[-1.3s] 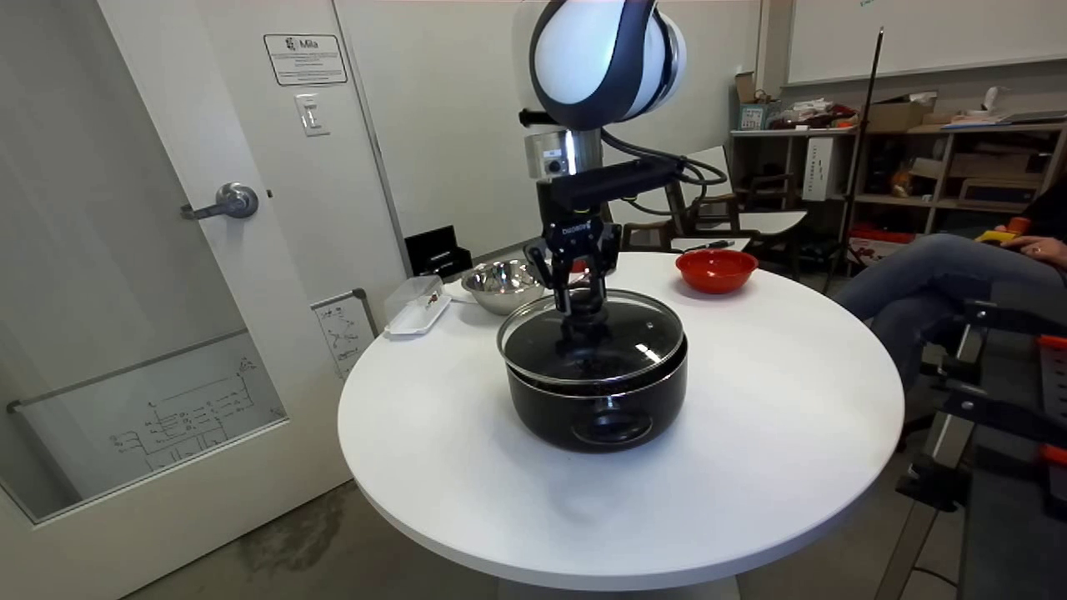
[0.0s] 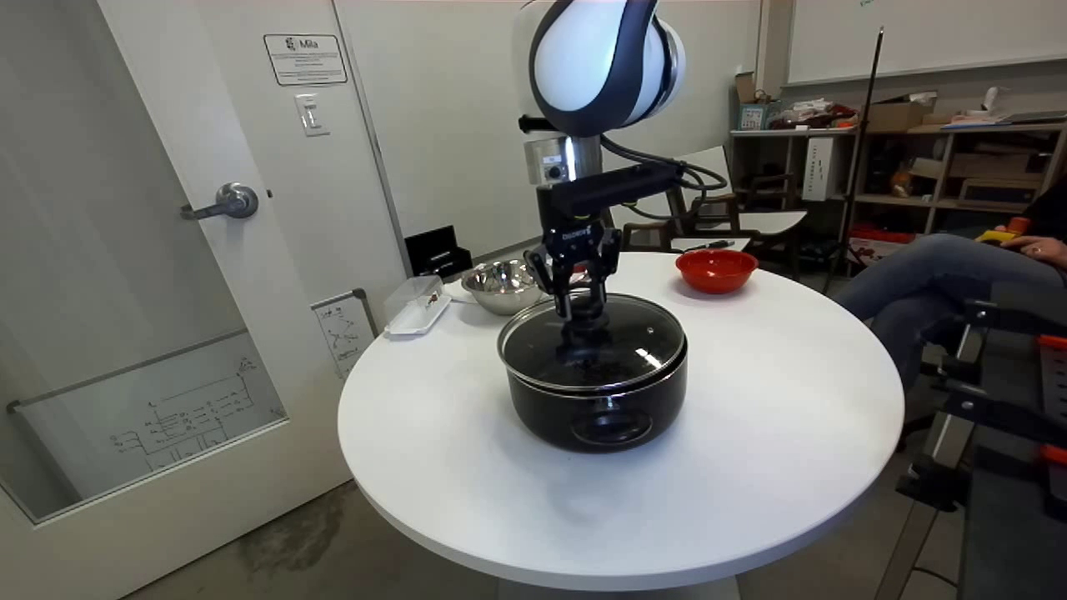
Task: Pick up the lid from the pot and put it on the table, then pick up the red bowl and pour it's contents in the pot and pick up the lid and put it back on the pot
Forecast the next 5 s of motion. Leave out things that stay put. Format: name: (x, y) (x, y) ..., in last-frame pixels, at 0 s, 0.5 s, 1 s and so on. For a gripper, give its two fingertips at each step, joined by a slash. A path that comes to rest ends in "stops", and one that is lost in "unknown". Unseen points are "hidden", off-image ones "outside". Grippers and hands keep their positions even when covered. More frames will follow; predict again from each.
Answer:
gripper: (596, 308)/(568, 319) (593, 312)/(565, 323) (596, 309)/(568, 320) (598, 308)/(570, 319) (607, 308)/(580, 319) (607, 311)/(579, 322) (606, 311)/(579, 323) (609, 310)/(577, 324) (613, 301)/(562, 322) (595, 263)/(540, 281) (601, 190)/(542, 200)

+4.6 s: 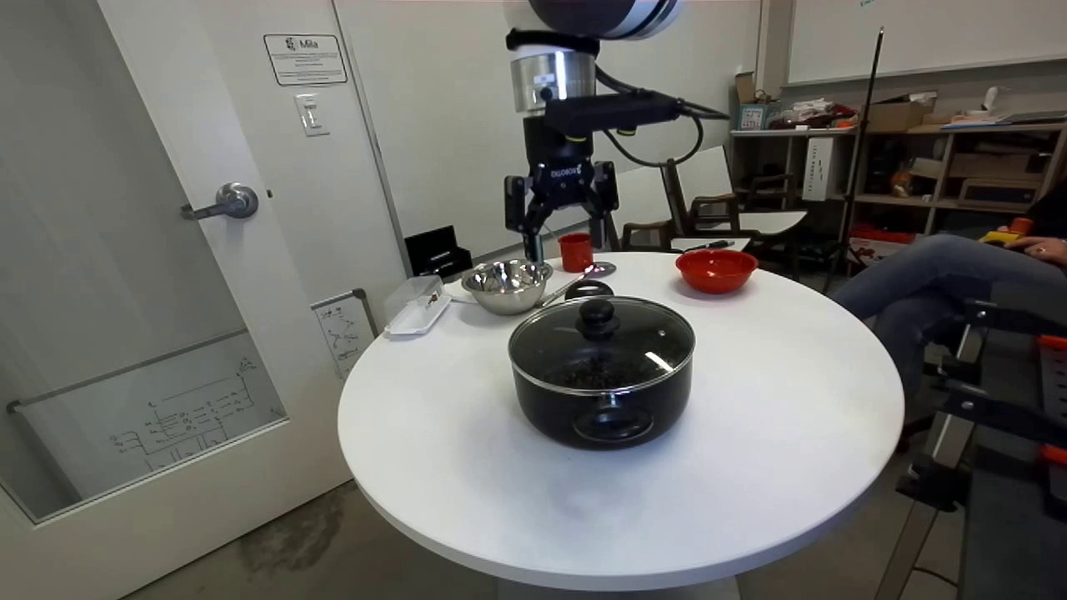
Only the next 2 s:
gripper: (595, 250)/(539, 266) (606, 172)/(547, 181) (647, 124)/(591, 115) (693, 169)/(642, 164) (698, 198)/(649, 201)

